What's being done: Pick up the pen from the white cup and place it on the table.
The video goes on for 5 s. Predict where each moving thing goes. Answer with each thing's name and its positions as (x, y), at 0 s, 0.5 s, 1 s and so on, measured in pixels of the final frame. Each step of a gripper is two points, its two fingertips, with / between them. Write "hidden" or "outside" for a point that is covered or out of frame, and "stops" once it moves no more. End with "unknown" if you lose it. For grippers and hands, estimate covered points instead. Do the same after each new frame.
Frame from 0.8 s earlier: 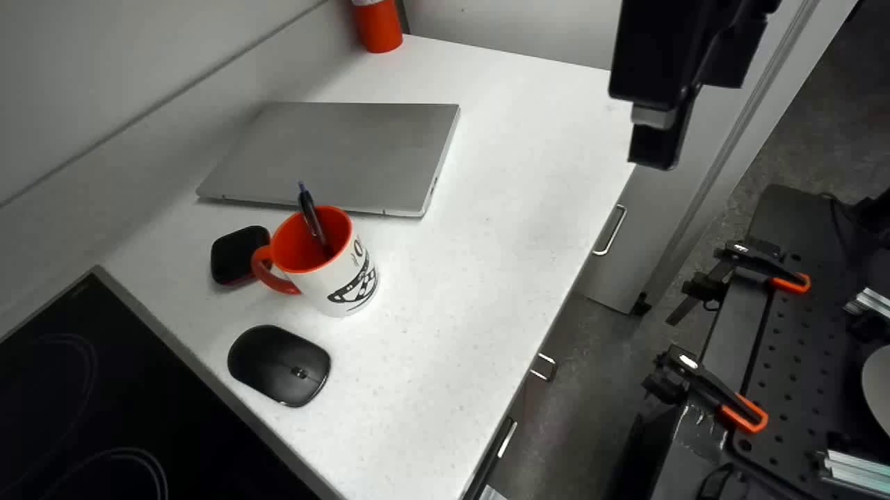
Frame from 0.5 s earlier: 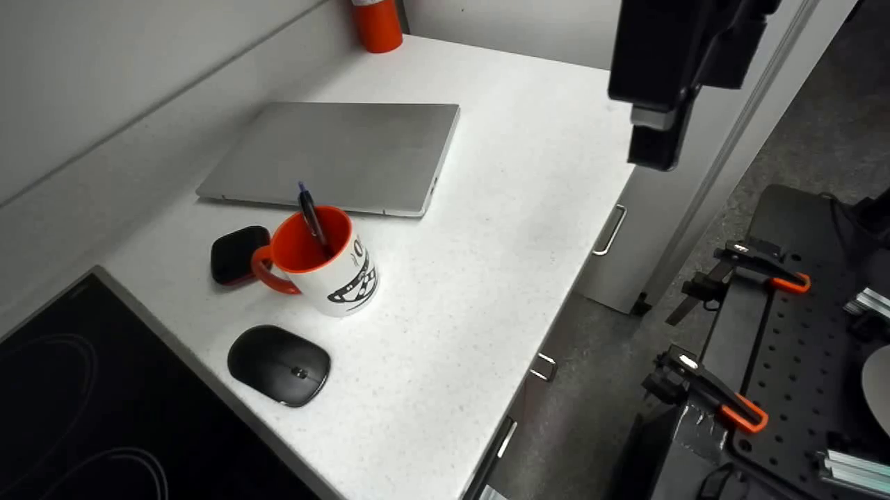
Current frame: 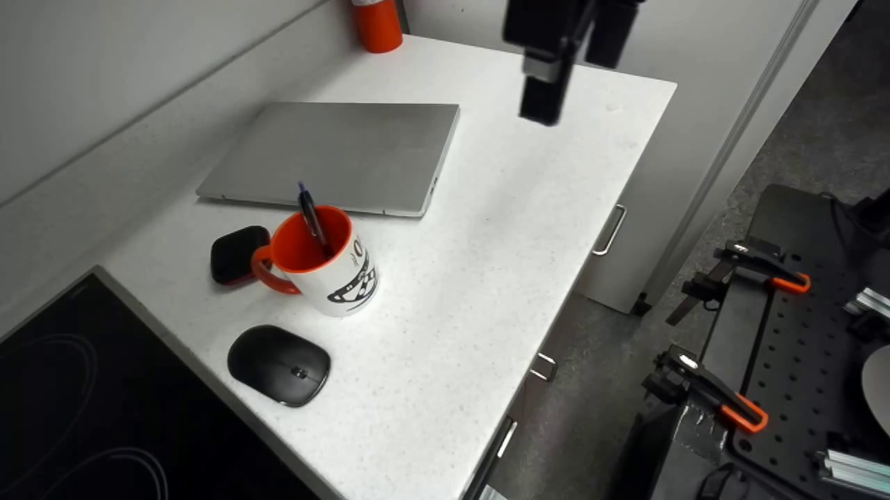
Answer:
gripper: (596, 60)/(539, 111) (444, 108)/(379, 138) (447, 108)/(383, 138) (425, 132)/(363, 164) (377, 154)/(311, 187) (365, 160)/(298, 194) (365, 164)/(300, 197) (350, 169)/(281, 196) (338, 184)/(271, 210) (315, 187)/(287, 196) (299, 191)/(299, 191)

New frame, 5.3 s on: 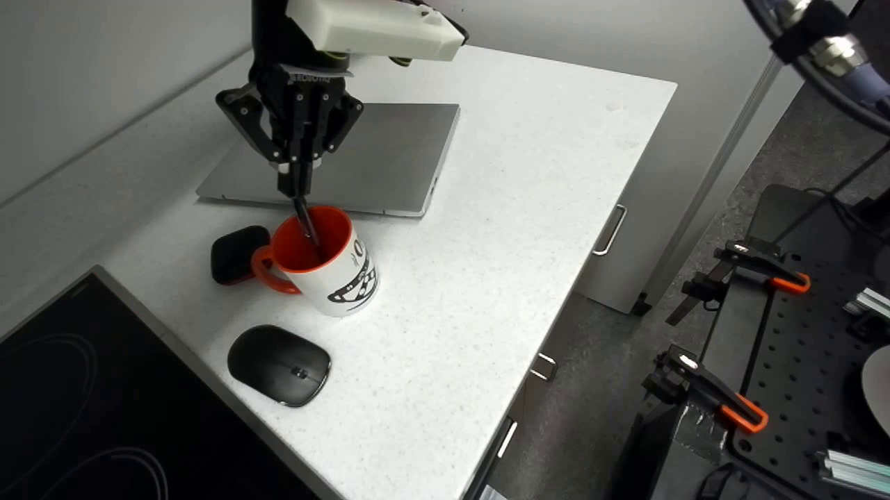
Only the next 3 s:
black pen: (316, 243) (284, 210) (287, 165) (368, 187) (460, 219) (484, 240) (505, 258)
gripper: (297, 191)/(297, 191) (270, 156)/(270, 156) (265, 89)/(265, 89) (369, 62)/(369, 62) (450, 146)/(450, 146) (470, 212)/(470, 212) (482, 206)/(477, 208)

